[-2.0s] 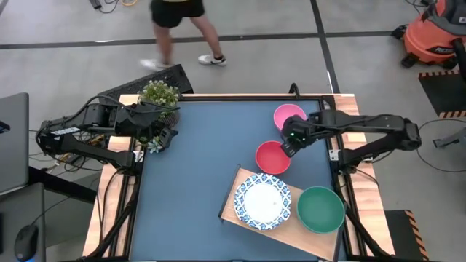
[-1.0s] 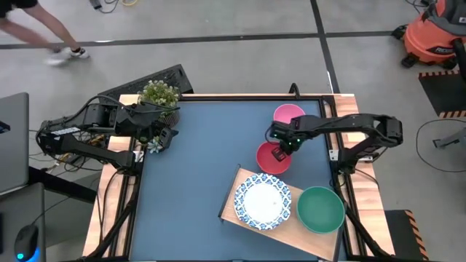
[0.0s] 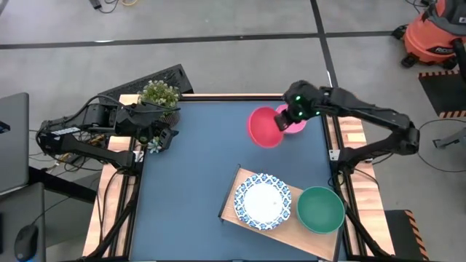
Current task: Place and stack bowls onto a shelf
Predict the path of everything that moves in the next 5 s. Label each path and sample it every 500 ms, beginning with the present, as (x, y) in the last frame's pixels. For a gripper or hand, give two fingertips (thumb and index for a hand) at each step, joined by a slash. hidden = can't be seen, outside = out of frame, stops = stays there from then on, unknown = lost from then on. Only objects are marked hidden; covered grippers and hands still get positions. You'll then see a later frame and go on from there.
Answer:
red bowl: (265, 127) (295, 148) (321, 172) (328, 196) (326, 204) (323, 209) stops
robot's right gripper: (276, 120)/(276, 120) (288, 118)/(288, 117) (322, 159)/(322, 159) (333, 183)/(333, 183) (337, 191)/(338, 191) (333, 194)/(337, 189) (315, 165)/(318, 160) (304, 120)/(309, 116) (280, 133)/(285, 124) (277, 132)/(282, 124) (279, 129)/(280, 129)

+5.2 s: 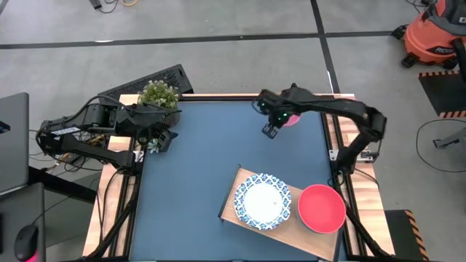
pink bowl: (286, 111) (285, 104) (314, 147) (321, 183) (324, 203) (323, 204) stops
hand on the right: outside outside outside outside outside outside outside (430, 18)/(422, 31) (425, 137)/(415, 148) outside outside
robot's left gripper: (171, 128)/(178, 135) (173, 127)/(180, 134) (174, 126)/(181, 132) (174, 125)/(181, 131) (174, 123)/(182, 129) stops
robot's right gripper: (275, 123)/(275, 123) (284, 124)/(284, 124) (329, 166)/(329, 166) (334, 207)/(334, 207) (335, 228)/(334, 227) (333, 233)/(333, 233) (332, 232)/(332, 232) (326, 229)/(325, 226) (333, 230)/(331, 222) (323, 217)/(323, 216) (314, 211)/(314, 211)

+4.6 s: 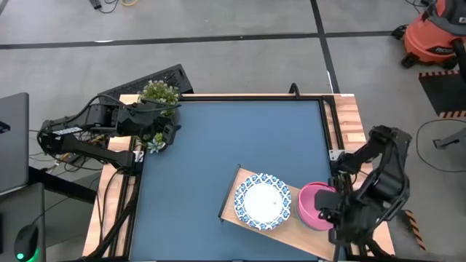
robot's left gripper: (173, 121)/(181, 127) (173, 120)/(181, 126) (173, 120)/(181, 125) (174, 120)/(182, 125) (184, 122)/(190, 128) (185, 119)/(188, 127) (154, 133)/(143, 149) (143, 154)/(128, 166) (148, 166)/(134, 176) (160, 171)/(147, 180) (168, 173)/(157, 182)
robot's right gripper: (321, 218)/(321, 218) (314, 211)/(314, 211) (312, 208)/(312, 208) (308, 210)/(308, 210) (309, 202)/(309, 201) (331, 162)/(330, 160) (352, 130)/(351, 128) (345, 153)/(343, 152) (319, 168)/(318, 167) (300, 171)/(300, 170) (296, 163)/(295, 162)

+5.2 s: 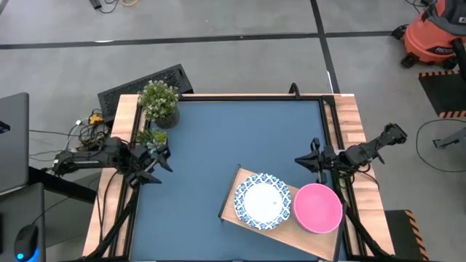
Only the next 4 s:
hand on the left: outside outside outside outside outside (4, 260)/(12, 253) (12, 235)/(30, 231) (16, 230)/(35, 225) (17, 232)/(35, 226)
hand on the right: outside outside outside outside outside (435, 146)/(432, 156) (402, 78)/(403, 86) outside outside
robot's left gripper: (169, 173)/(158, 183) (178, 170)/(170, 180) (179, 168)/(171, 178) (181, 161)/(175, 171) stops
robot's right gripper: (295, 161)/(295, 160) (294, 157)/(294, 155) (292, 142)/(292, 141) (288, 144)/(289, 143) stops

